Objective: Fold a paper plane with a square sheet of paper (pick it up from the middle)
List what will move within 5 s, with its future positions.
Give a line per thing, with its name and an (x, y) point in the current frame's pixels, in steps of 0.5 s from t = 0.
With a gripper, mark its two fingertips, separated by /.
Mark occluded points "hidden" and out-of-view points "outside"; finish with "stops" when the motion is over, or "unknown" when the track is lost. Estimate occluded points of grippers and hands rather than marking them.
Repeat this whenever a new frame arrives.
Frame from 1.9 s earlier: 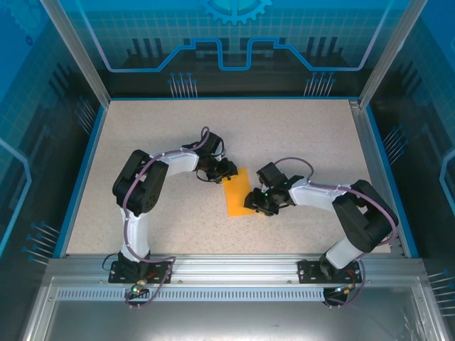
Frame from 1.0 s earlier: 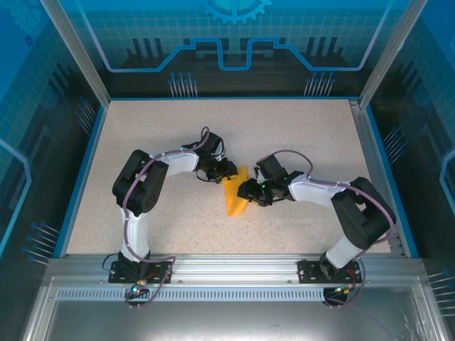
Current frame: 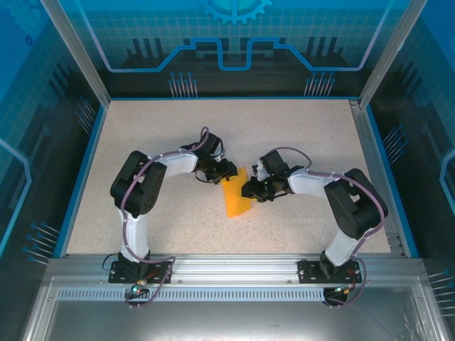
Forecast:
robot's left gripper: (228, 180)/(236, 177) (224, 179)/(233, 175) (235, 196)/(247, 198) (238, 204)/(251, 213) (240, 200)/(248, 206) (241, 201)/(246, 204) (245, 203)/(245, 203) (240, 204)/(240, 204) (233, 208)/(234, 208) (236, 205)/(237, 205) (228, 201)/(229, 201)
robot's right gripper: (242, 196)/(246, 197) (244, 194)/(248, 196) (242, 188)/(242, 188) (242, 187)/(242, 188) (242, 187)/(242, 188) (242, 189)/(243, 189) (243, 187)/(246, 190) (248, 174)/(249, 175) (234, 180)/(236, 181) (237, 185)/(238, 186) (237, 186)/(239, 186)

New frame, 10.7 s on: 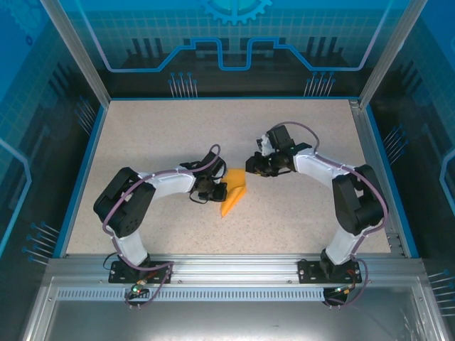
robot's right gripper: (246, 170)/(250, 171) (235, 176)/(237, 176) (237, 178)/(239, 179) (237, 178)/(239, 179) (237, 178)/(239, 179) (251, 169)/(253, 170) (248, 176)/(249, 176) (237, 175)/(239, 175) (238, 175)/(239, 175) (243, 173)/(245, 173) (240, 205)/(240, 205)

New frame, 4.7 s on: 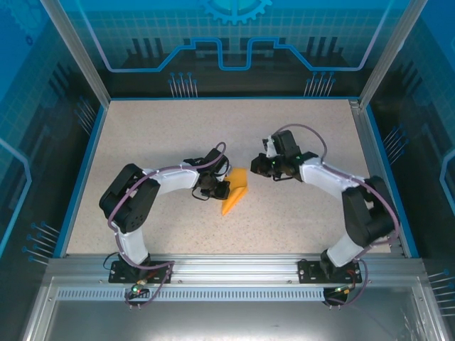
robot's right gripper: (251, 169)/(252, 169) (228, 209)/(228, 209) (222, 210)/(222, 210) (222, 211)/(222, 211) (224, 205)/(224, 205) (231, 200)/(231, 200) (232, 203)/(232, 203) (238, 190)/(238, 190) (239, 194)/(239, 194) (244, 185)/(244, 185) (245, 189)/(245, 189)

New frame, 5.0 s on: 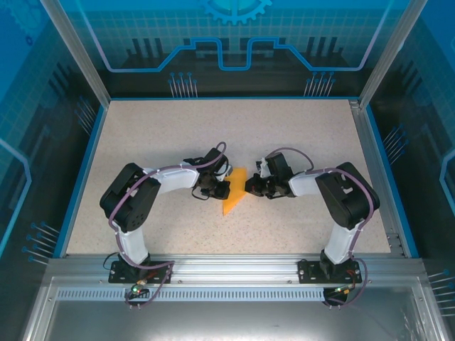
robot's left gripper: (224, 196)/(225, 197) (224, 196)/(226, 196) (224, 196)/(226, 196) (219, 190)/(227, 190) (232, 201)/(235, 200) (230, 209)/(233, 208) (226, 213)/(229, 212) (218, 217)/(222, 215) (228, 206)/(230, 205) stops
robot's right gripper: (245, 189)/(245, 189) (237, 185)/(237, 185) (237, 194)/(237, 194) (237, 194)/(237, 194) (237, 194)/(237, 194) (237, 194)/(237, 194) (237, 194)/(237, 194) (237, 194)/(237, 194) (237, 194)/(237, 194) (236, 189)/(236, 189) (234, 200)/(234, 200)

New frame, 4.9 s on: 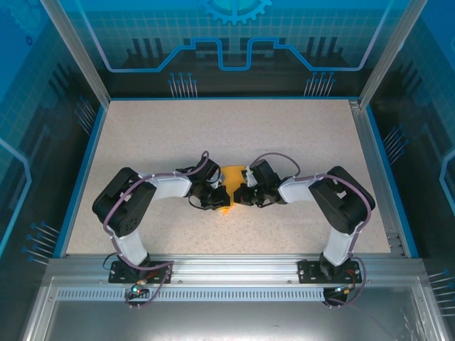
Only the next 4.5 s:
robot's left gripper: (227, 207)/(228, 206) (227, 207)/(228, 207) (227, 207)/(228, 207) (227, 207)/(228, 207) (227, 198)/(229, 197) (234, 199)/(235, 198) (233, 202)/(233, 201) (234, 205)/(234, 205) (225, 215)/(225, 215) (222, 200)/(223, 200)
robot's right gripper: (234, 200)/(234, 200) (243, 192)/(243, 192) (248, 184)/(248, 184) (236, 194)/(236, 194) (236, 194)/(236, 194) (236, 194)/(236, 194) (236, 194)/(236, 194) (236, 194)/(236, 194) (236, 194)/(236, 194) (238, 189)/(240, 189)

